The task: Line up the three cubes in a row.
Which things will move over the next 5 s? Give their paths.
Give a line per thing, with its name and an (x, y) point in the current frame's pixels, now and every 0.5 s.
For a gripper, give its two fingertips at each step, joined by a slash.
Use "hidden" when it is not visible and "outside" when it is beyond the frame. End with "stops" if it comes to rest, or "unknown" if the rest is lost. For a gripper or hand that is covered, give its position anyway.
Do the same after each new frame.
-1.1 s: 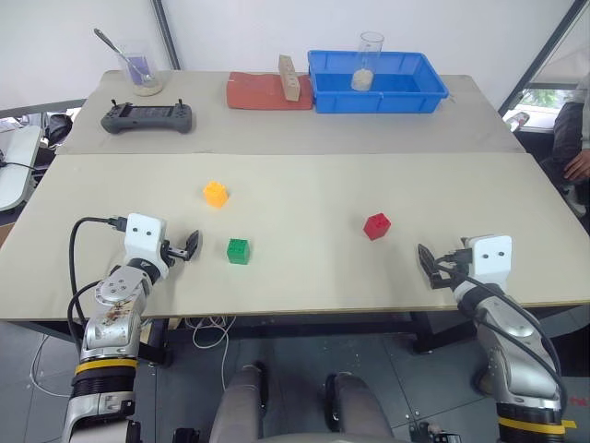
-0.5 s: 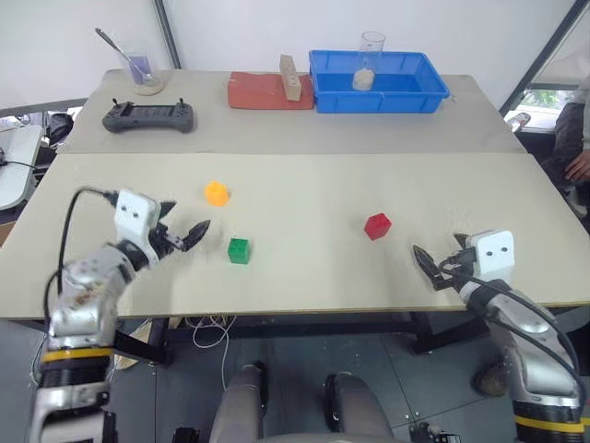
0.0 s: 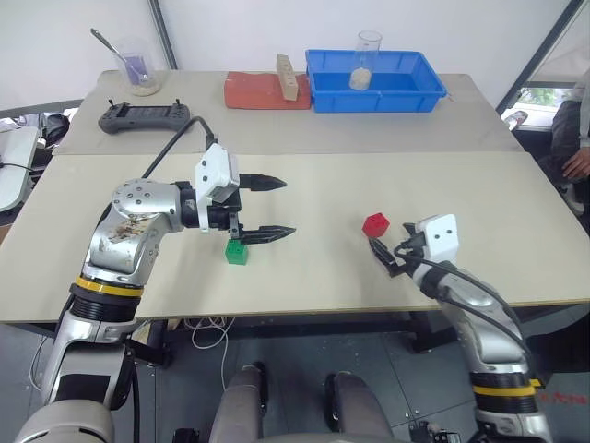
red cube: (377, 226) (377, 226) (359, 230) (330, 246) (336, 252) stops
green cube: (238, 251) (238, 251) (238, 251) (238, 251) (238, 251) (238, 251) (239, 248) (250, 244) (289, 249) (299, 252) (297, 251)
left gripper: (287, 184)/(296, 229) (281, 186)/(290, 230) (271, 208)/(281, 252) (259, 235)/(268, 280) (246, 234)/(262, 275) (209, 242)/(242, 262) (222, 246)/(247, 254) (241, 244)/(257, 249) (283, 242)/(289, 259) (292, 243)/(297, 260) (290, 231)/(295, 267)
right gripper: (403, 223)/(368, 237) (384, 222)/(363, 228) (367, 224)/(352, 236) (334, 233)/(329, 256) (338, 235)/(337, 269) (342, 229)/(333, 268) (341, 227)/(329, 267) (347, 225)/(332, 266) (364, 221)/(349, 262) (370, 224)/(354, 265) (366, 220)/(349, 261)

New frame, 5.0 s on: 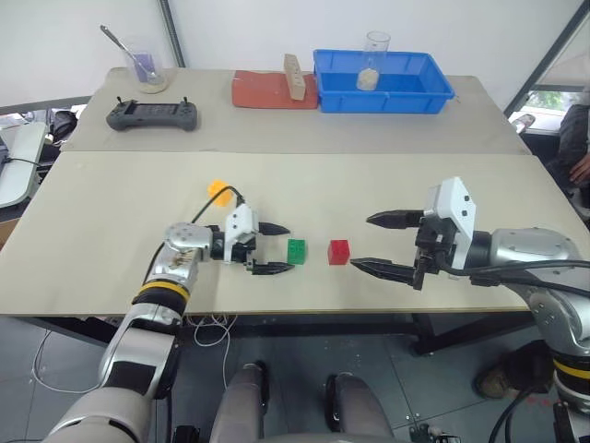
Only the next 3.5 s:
yellow cube: (222, 192) (220, 193) (223, 192) (223, 193) (257, 252) (259, 250) stops
left gripper: (290, 231)/(295, 267) (234, 198)/(254, 221) (205, 185)/(232, 197) (216, 185)/(232, 192) (257, 238)/(263, 258) (260, 236)/(264, 257) (254, 223)/(258, 256) (215, 192)/(226, 229)
right gripper: (366, 220)/(349, 261) (342, 209)/(325, 249) (330, 203)/(313, 242) (337, 204)/(320, 244) (347, 215)/(334, 257) (348, 216)/(335, 259) (358, 217)/(343, 258) (397, 220)/(378, 257)

